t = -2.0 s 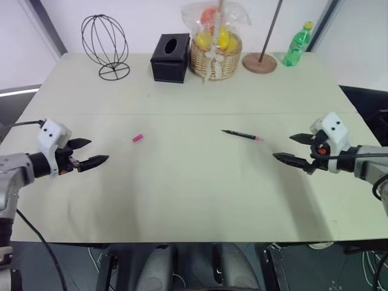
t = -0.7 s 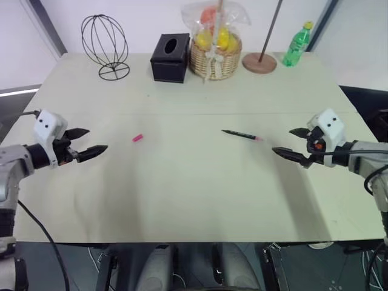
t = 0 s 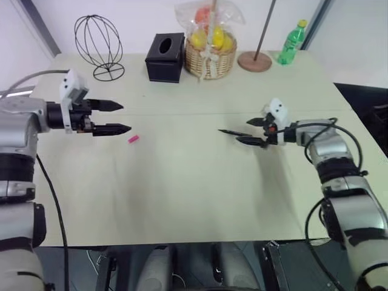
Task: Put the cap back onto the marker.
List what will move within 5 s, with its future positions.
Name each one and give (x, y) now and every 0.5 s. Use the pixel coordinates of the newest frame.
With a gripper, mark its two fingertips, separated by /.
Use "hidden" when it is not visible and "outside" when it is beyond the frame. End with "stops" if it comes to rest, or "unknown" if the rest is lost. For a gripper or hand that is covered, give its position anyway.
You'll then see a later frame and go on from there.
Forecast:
black marker with pink end: (238, 134) (236, 133) (237, 134) (238, 134) (238, 134) (230, 127) (222, 121) (224, 124) (229, 126) stops
left gripper: (124, 107)/(132, 128) (128, 112)/(136, 134) (128, 112)/(138, 134) (127, 113)/(139, 135) (127, 113)/(139, 136) (115, 119)/(129, 141) (104, 125)/(118, 146) (110, 130)/(123, 148) (125, 133)/(138, 149) (129, 132)/(142, 146) (137, 136)/(140, 140)
right gripper: (246, 122)/(236, 138) (237, 127)/(227, 142) (236, 128)/(228, 139) (234, 130)/(230, 137) (233, 131)/(230, 135) (223, 125)/(222, 129) (213, 119)/(213, 124) (215, 122)/(215, 127) (221, 124)/(221, 129) stops

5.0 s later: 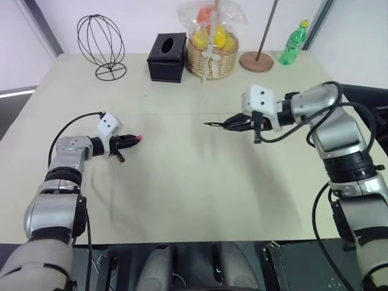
black marker with pink end: (232, 125) (233, 122) (227, 120) (221, 119) (217, 120) stops
pink marker cap: (137, 138) (152, 107) (167, 112) (176, 118) (180, 121) (183, 121) (181, 119) (184, 118) (178, 118) (184, 120) (189, 121)
left gripper: (137, 136)/(140, 140) (153, 104)/(155, 110) (168, 109)/(170, 115) (178, 115)/(179, 121) (182, 118)/(183, 124) (184, 118)/(186, 124) (182, 116)/(184, 122) (185, 115)/(186, 121) (179, 115)/(181, 121) (185, 117)/(186, 123) (190, 118)/(192, 124)
right gripper: (223, 123)/(223, 128) (224, 119)/(224, 125) (218, 118)/(218, 123) (212, 118)/(212, 123) (209, 118)/(209, 123) stops

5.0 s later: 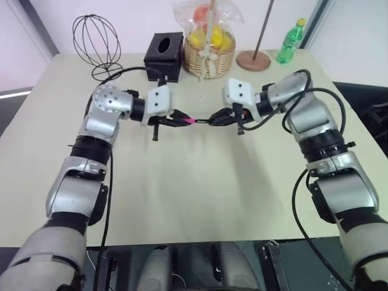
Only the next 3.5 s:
black marker with pink end: (217, 121) (216, 124) (216, 125) (219, 126) (235, 127) (252, 128) (272, 142) (283, 149)
pink marker cap: (189, 121) (191, 123) (193, 124) (197, 125) (215, 122) (234, 118) (257, 130) (270, 135)
left gripper: (190, 118)/(192, 124) (193, 120)/(194, 126) (195, 121)/(196, 126) (190, 121)/(192, 128) (171, 116)/(177, 126) (151, 110)/(162, 124) (136, 107)/(153, 117) (133, 106)/(151, 114)
right gripper: (209, 119)/(209, 124) (209, 121)/(209, 127) (209, 122)/(208, 128) (212, 124)/(211, 129) (230, 124)/(228, 129) (249, 125)/(245, 129) (273, 132)/(264, 139) (291, 128)/(273, 140)

